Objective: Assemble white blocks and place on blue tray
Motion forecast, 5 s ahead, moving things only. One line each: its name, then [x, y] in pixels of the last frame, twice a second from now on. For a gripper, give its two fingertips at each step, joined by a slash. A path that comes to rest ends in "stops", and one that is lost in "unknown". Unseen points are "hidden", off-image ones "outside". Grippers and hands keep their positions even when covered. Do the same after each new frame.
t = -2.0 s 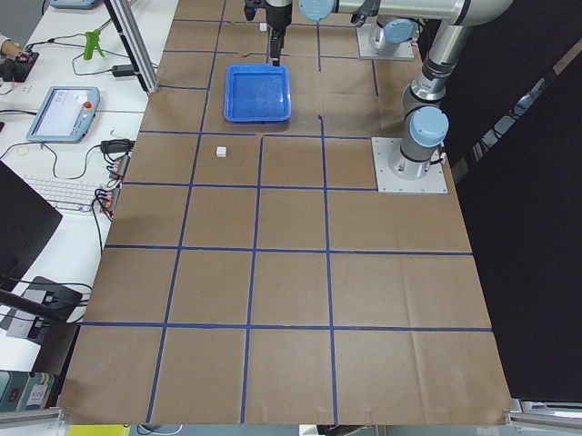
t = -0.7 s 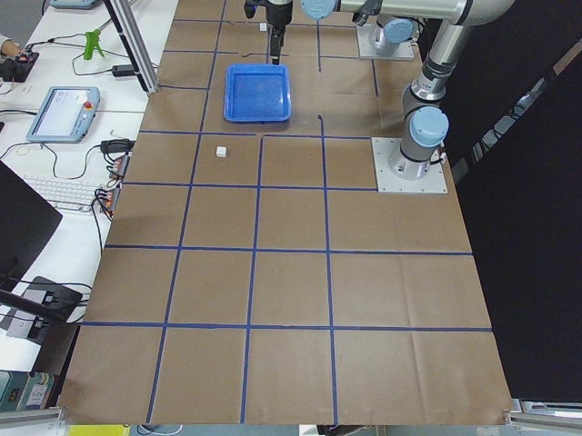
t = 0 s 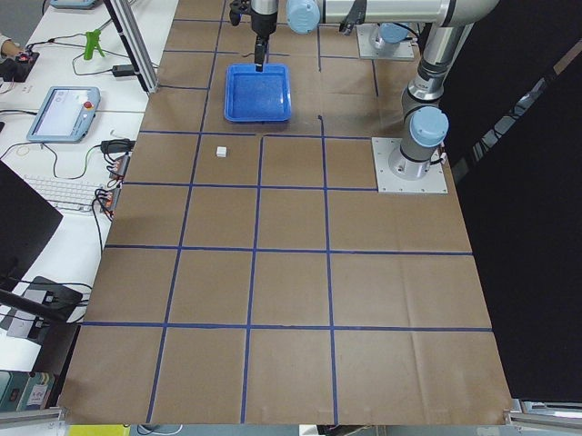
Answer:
white block: [221, 152] [221, 152] [221, 152] [221, 152] [221, 149] [220, 147] [228, 136] [240, 119] [252, 101] [259, 95] [262, 97]
white block: hidden [263, 27] [263, 27] [263, 27] [263, 27] [263, 27] hidden hidden hidden hidden [255, 9]
robot's left gripper: [260, 71]/[264, 54] [228, 107]/[230, 89] [215, 144]/[219, 126] [218, 159]/[223, 142] [219, 162]/[222, 148] [218, 157]/[220, 150] [225, 130]/[228, 124] [239, 103]/[246, 101] [252, 94]/[260, 94] [257, 99]/[265, 99] [259, 98]/[267, 98]
robot's right gripper: outside outside outside [268, 0]/outside [268, 12]/[250, 12] [268, 21]/[250, 21] [272, 25]/[254, 25] [273, 26]/[256, 26] [273, 27]/[259, 28] [268, 27]/[261, 27] [263, 15]/[256, 14]

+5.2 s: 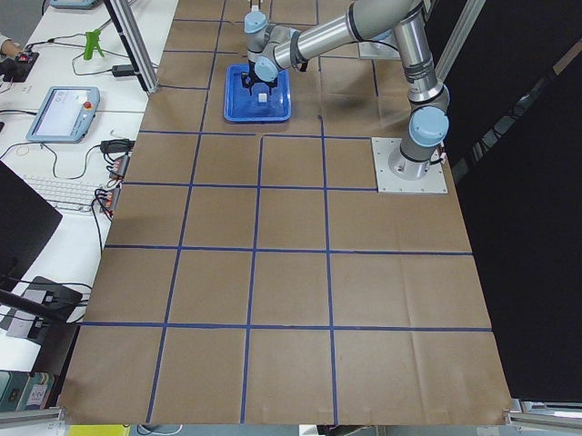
white block: [255, 9] [254, 22] [253, 35] [253, 51] [255, 76] [258, 87] [259, 88] [261, 90] stops
robot's left gripper: [255, 96]/[268, 95] [248, 78]/[270, 78] [262, 66]/[285, 62] [267, 75]/[289, 66] [266, 74]/[279, 60] [275, 67]/[279, 50] [276, 65]/[278, 47] [272, 64]/[273, 46] stops
robot's right gripper: [261, 12]/[254, 11] [260, 17]/[253, 16] [260, 31]/[252, 31] [259, 53]/[251, 52] [261, 77]/[253, 77] [264, 87]/[256, 87] [266, 89]/[258, 89] [267, 91]/[260, 91] stops

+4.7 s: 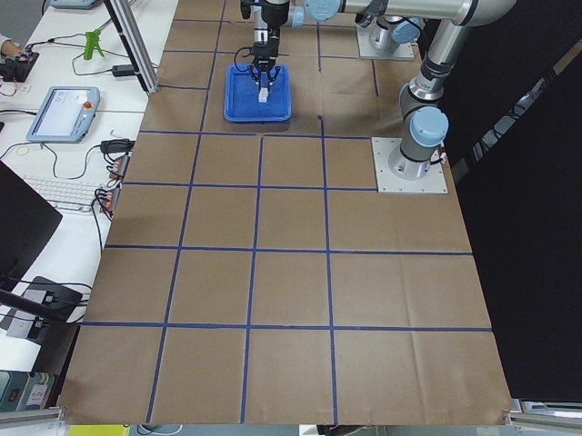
robot's right gripper: [270, 93]/[262, 92] [269, 93]/[261, 92] [269, 93]/[261, 92] [269, 93]/[261, 92] [269, 93]/[261, 93] [270, 94]/[261, 94] [270, 94]/[260, 93] [270, 92]/[257, 91] [268, 79]/[249, 75] [263, 52]/[245, 47] [262, 19]/[249, 12]

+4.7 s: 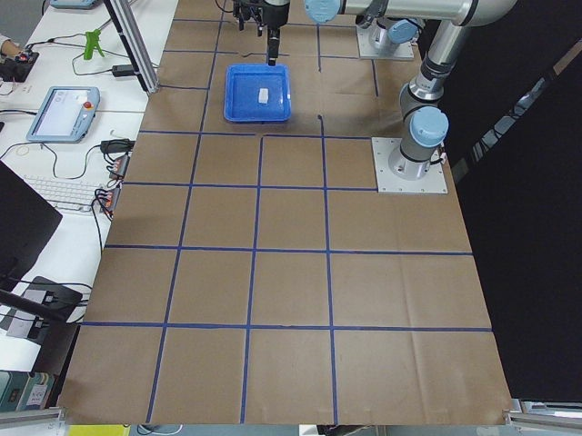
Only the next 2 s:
robot's right gripper: [261, 39]/[244, 33] [265, 8]/outside outside outside outside

